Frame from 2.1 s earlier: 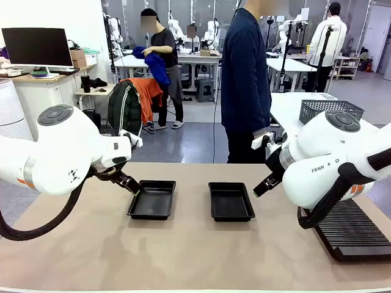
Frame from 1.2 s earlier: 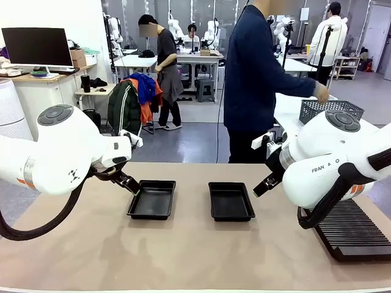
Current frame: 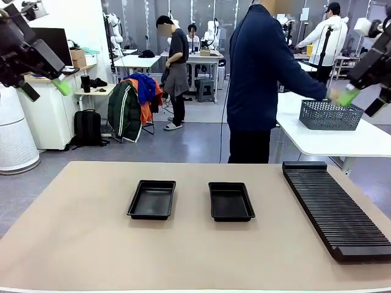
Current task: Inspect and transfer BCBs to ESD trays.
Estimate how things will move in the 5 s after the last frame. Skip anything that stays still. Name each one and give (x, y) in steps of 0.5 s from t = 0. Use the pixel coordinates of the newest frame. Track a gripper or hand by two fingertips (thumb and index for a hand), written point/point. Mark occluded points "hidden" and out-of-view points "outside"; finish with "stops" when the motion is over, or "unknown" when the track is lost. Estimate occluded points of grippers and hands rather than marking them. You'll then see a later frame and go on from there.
hand on the left: (339, 98)/(338, 104) (330, 72)/(331, 77) (319, 70)/(321, 74) (316, 72)/(321, 74) (300, 88)/(303, 90) (303, 83)/(305, 86) (307, 74)/(310, 77) (312, 76)/(315, 80) (317, 79)/(319, 83) stops
hand on the right: outside outside (314, 71)/(320, 66) (312, 74)/(323, 64) (309, 78)/(325, 67) (309, 78)/(323, 69) (307, 76)/(316, 74) (305, 77)/(312, 76) (308, 78)/(314, 77) (308, 78)/(314, 78) outside
robot's left gripper: (68, 94)/(40, 99) (56, 80)/(29, 94) (43, 64)/(17, 81) (37, 58)/(10, 76) (31, 60)/(2, 77) (28, 59)/outside (25, 55)/outside stops
robot's right gripper: (368, 115)/(343, 105) outside/(375, 86) outside outside outside outside stops

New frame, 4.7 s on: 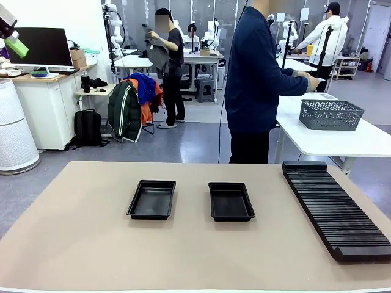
green circuit board: (317, 80) (316, 79) (316, 79) (316, 78) (318, 76) (312, 76) (297, 84) (282, 103) (310, 123) (327, 170) (328, 187)
hand on the left: (317, 79)/(319, 82) (318, 78)/(319, 83) (319, 78)/(318, 83) (319, 78)/(317, 84) (317, 78)/(315, 83) (313, 72)/(313, 79) (299, 80)/(300, 88) (276, 96)/(275, 111) (229, 137)/(226, 145) (210, 147)/(211, 150) (206, 145)/(208, 148)
hand on the right: (308, 78)/(314, 78) outside outside outside outside (288, 76)/(294, 75) (290, 81)/(296, 82) (286, 98)/(291, 100) (312, 114)/(316, 117) (328, 159)/(331, 163) (331, 177)/(332, 182)

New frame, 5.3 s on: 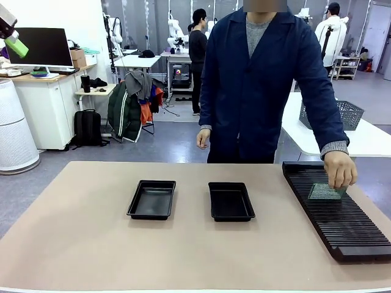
hand on the left: (203, 145)/(206, 148) (199, 150)/(201, 153) (192, 159)/(189, 161) (211, 163)/(207, 166) (252, 148)/(249, 153) (291, 124)/(290, 129) (310, 116)/(309, 122) (330, 109)/(329, 114) (328, 97)/(329, 103) (327, 86)/(328, 91) (326, 75)/(327, 79)
hand on the right: (332, 183)/(332, 187) (329, 146)/(342, 155) (286, 136)/(291, 141) (276, 134)/(279, 138) outside outside outside outside outside outside (309, 67)/(316, 65)
robot's right gripper: outside outside outside outside outside/(383, 103) (359, 127)/(362, 144) (336, 149)/(347, 167) (329, 162)/(339, 181) (327, 172)/(338, 191) (327, 178)/(337, 197) (326, 180)/(335, 198)

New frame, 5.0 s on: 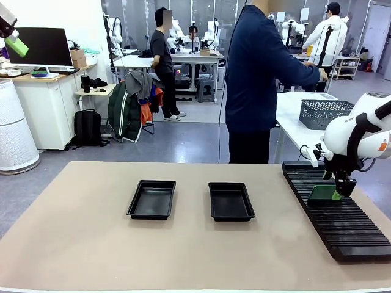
hand on the left: (326, 75)/(327, 79) (323, 75)/(326, 80) (320, 78)/(324, 84) (301, 91)/(303, 94) (302, 89)/(304, 92) (308, 84)/(310, 88) (315, 80)/(318, 84) (318, 80)/(321, 84) stops
hand on the right: (309, 67)/(316, 65) (310, 71)/(319, 69) (312, 77)/(327, 68) (312, 82)/(329, 68) (313, 81)/(330, 69) (313, 82)/(326, 74) (312, 80)/(320, 78) (310, 79)/(317, 79) stops
robot's right gripper: (326, 180)/(335, 198) (326, 180)/(335, 198) (325, 181)/(333, 198) (326, 185)/(332, 197) (327, 190)/(330, 195) (328, 192)/(328, 192) stops

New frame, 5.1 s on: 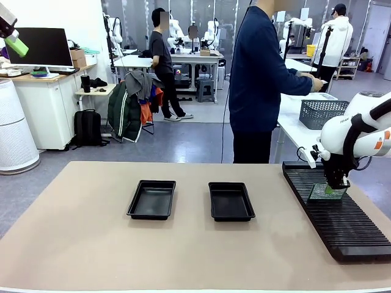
green circuit board: (328, 192) (336, 173) (352, 148) (368, 123) (366, 111) (361, 111) (341, 114) (291, 128) (222, 152) (178, 168) (149, 181)
hand on the left: (320, 80)/(323, 84) (326, 82)/(324, 87) (329, 78)/(328, 84) (332, 75)/(333, 80) (333, 73)/(335, 79) (332, 74)/(334, 80) (325, 72)/(327, 78) (319, 69)/(320, 75) outside outside outside
hand on the right: (309, 79)/(316, 79) outside outside (288, 93)/(296, 93) (288, 93)/(296, 94) (287, 93)/(294, 93) (292, 84)/(299, 83) (298, 76)/(304, 74) outside outside outside
robot's right gripper: (328, 192)/(328, 192) (334, 176)/(334, 176) (362, 129)/(362, 130) (378, 110)/(378, 110) (362, 112)/(361, 112) (358, 110)/(358, 110) (352, 111)/(351, 111) (283, 124)/(283, 123) (216, 153)/(216, 153) (170, 170)/(170, 170) (147, 178)/(146, 178)

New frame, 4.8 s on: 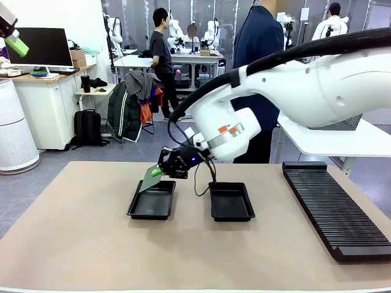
green circuit board: (152, 178) (144, 186) (147, 193) (147, 198) (147, 198) (147, 198) (148, 198) (152, 199) (154, 200) (154, 202) (155, 203)
robot's right gripper: (153, 175)/(152, 174) (145, 183)/(145, 182) (149, 189)/(148, 189) (151, 193)/(150, 193) (150, 193)/(150, 193) (150, 193)/(150, 193) (153, 195)/(148, 191) (158, 197)/(145, 188) (170, 192)/(147, 182) (179, 180)/(153, 175) (182, 175)/(155, 171)

